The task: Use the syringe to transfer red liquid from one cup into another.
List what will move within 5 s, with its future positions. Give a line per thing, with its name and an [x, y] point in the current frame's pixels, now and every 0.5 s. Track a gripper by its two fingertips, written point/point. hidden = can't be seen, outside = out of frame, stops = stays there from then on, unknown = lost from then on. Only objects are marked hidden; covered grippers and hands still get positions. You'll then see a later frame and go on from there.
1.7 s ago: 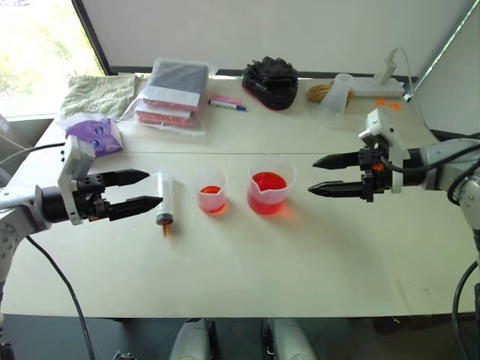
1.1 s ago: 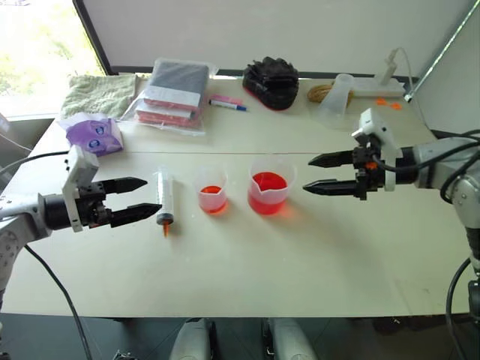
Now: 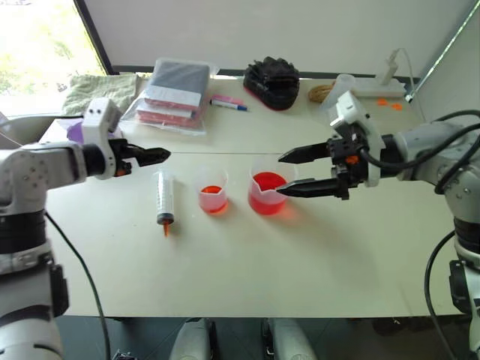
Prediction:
clear plastic syringe with orange tip: [164, 197] [166, 197] [167, 196] [169, 196] [169, 196] [167, 196] [165, 196] [164, 196] [157, 186] [144, 161] [167, 68]
left gripper: [147, 151]/[171, 154] [150, 157]/[176, 157] [153, 164]/[180, 161] [154, 170]/[182, 165] [149, 179]/[177, 175] [150, 191]/[177, 189] [148, 197]/[175, 197] [151, 199]/[179, 197] [152, 189]/[177, 185] [139, 164]/[157, 160] [161, 76]/[182, 75]
right gripper: [277, 160]/[275, 190] [276, 161]/[276, 192] [274, 163]/[276, 194] [272, 164]/[277, 196] [272, 163]/[275, 194] [271, 163]/[274, 193] [271, 164]/[273, 194] [271, 165]/[273, 196] [271, 163]/[273, 194] [273, 160]/[273, 190] [280, 148]/[274, 178]

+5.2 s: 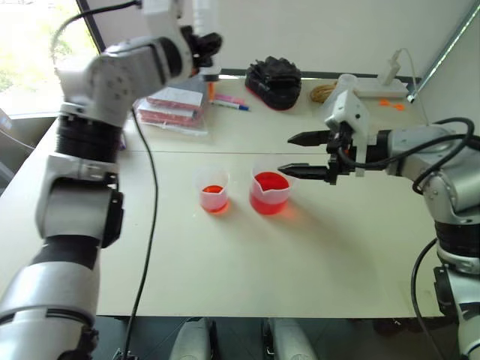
clear plastic syringe with orange tip: [205, 26] [281, 64] [277, 118] [279, 148] [279, 153] [276, 154] [275, 154] stops
left gripper: [199, 38]/[221, 39] [275, 61]/[297, 83] [275, 121]/[289, 136] [275, 148]/[288, 163] [274, 154]/[287, 169] [271, 154]/[283, 169] stops
right gripper: [287, 140]/[277, 169] [329, 121]/[308, 145] [329, 110]/[307, 131] [343, 100]/[317, 120] [323, 103]/[299, 117] [310, 111]/[288, 124] [303, 118]/[280, 129] [292, 122]/[279, 127] [289, 122]/[279, 126] [287, 119]/[277, 124] [287, 115]/[277, 119]

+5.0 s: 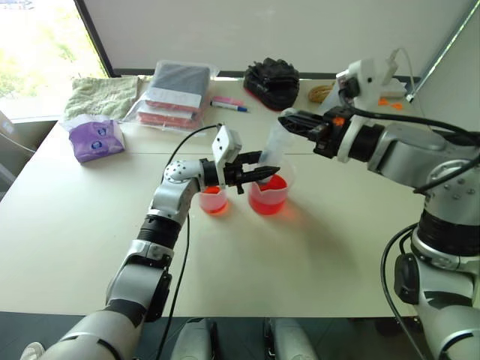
clear plastic syringe with orange tip: [275, 150] [275, 148] [276, 147] [279, 150] [281, 153] [277, 130] [252, 84] [218, 108] [212, 127] [212, 133] [212, 135]
left gripper: [269, 154]/[281, 168] [267, 154]/[279, 168] [268, 155]/[280, 169] [270, 157]/[282, 172] [272, 160]/[284, 176] [270, 136]/[285, 150] [247, 97]/[266, 108] [214, 120]/[232, 131] [208, 136]/[225, 147] [208, 141]/[224, 152] [208, 142]/[224, 153]
right gripper: [287, 115]/[277, 119] [288, 110]/[278, 114] [290, 103]/[281, 107] [295, 94]/[285, 98] [300, 84]/[290, 89] [305, 78]/[295, 83] [302, 76]/[291, 81] [290, 84]/[279, 88] [263, 66]/[252, 70] [229, 76]/[219, 81] [220, 91]/[210, 96]

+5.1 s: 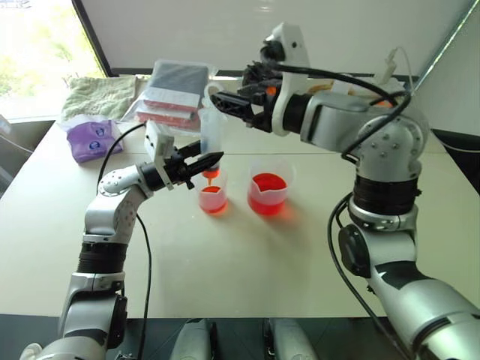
right gripper: [219, 93]/[210, 97] [215, 92]/[208, 96] [214, 92]/[205, 97] [212, 87]/[203, 91] [214, 89]/[205, 93] [214, 93]/[205, 97] [213, 96]/[204, 100] [211, 98]/[203, 103] [212, 101]/[203, 106] [221, 97]/[197, 110] [227, 98]/[206, 111]

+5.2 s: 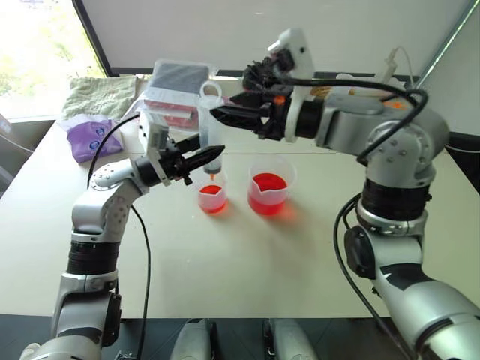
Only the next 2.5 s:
clear plastic syringe with orange tip: [211, 132] [169, 93] [156, 138] [153, 193] [155, 203] [158, 202]
left gripper: [207, 135]/[225, 146] [166, 96]/[186, 100] [156, 138]/[171, 140] [156, 191]/[165, 193] [158, 200]/[167, 203] [161, 198]/[171, 202]
right gripper: [229, 98]/[210, 111] [244, 99]/[231, 106] [249, 112]/[240, 117] [258, 137]/[251, 146] [272, 196]/[266, 224] [269, 194]/[263, 221]

